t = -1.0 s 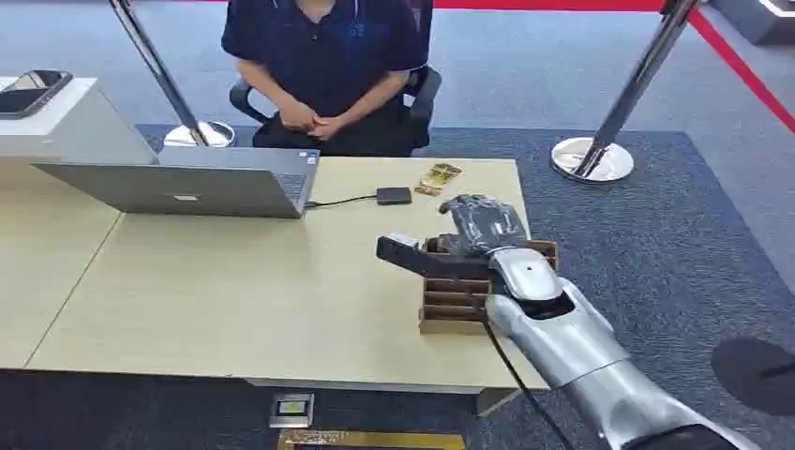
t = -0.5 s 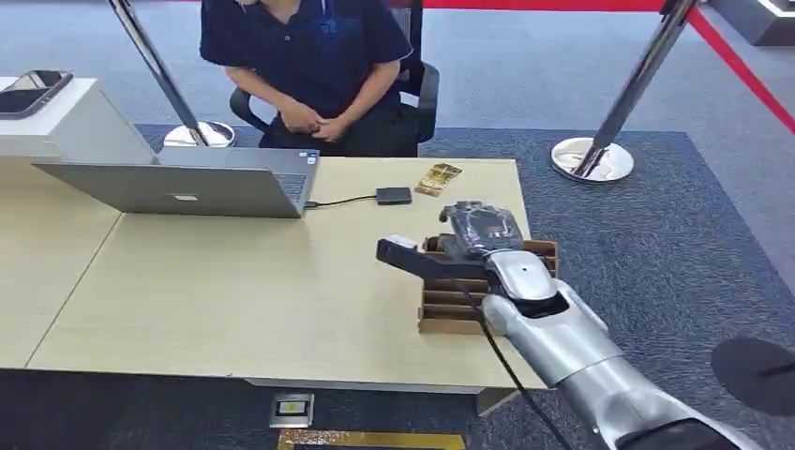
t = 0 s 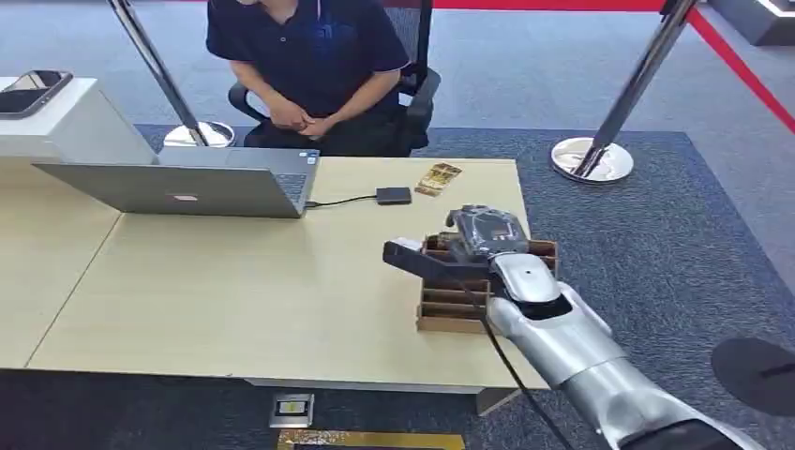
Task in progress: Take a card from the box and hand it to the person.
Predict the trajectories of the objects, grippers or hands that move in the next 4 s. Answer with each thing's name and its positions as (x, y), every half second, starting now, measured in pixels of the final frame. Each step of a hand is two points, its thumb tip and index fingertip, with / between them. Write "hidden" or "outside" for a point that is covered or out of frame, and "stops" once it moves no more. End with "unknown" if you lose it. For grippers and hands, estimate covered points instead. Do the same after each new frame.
small card: hidden hidden hidden hidden hidden (424, 162) (390, 150) (394, 165) (396, 163)
five-fingered robot hand: (450, 246)/(448, 225) (456, 246)/(453, 234) (458, 245)/(456, 232) (458, 239)/(457, 227) (462, 218)/(461, 204) (429, 169)/(422, 155) (406, 154)/(401, 140) (405, 169)/(399, 153) (407, 173)/(401, 154)
human hand on the left: (312, 119)/(303, 128) (306, 118)/(298, 127) (309, 119)/(302, 128) (324, 121)/(317, 129) (333, 123)/(324, 133) (319, 123)/(311, 131) (307, 131)/(298, 137) stops
human hand on the right: (307, 121)/(299, 133) (302, 119)/(294, 131) (304, 121)/(297, 133) (319, 121)/(313, 134) (328, 122)/(322, 137) (325, 114)/(324, 126) (391, 149)/(379, 162) (395, 156)/(390, 170) (395, 157)/(396, 174)

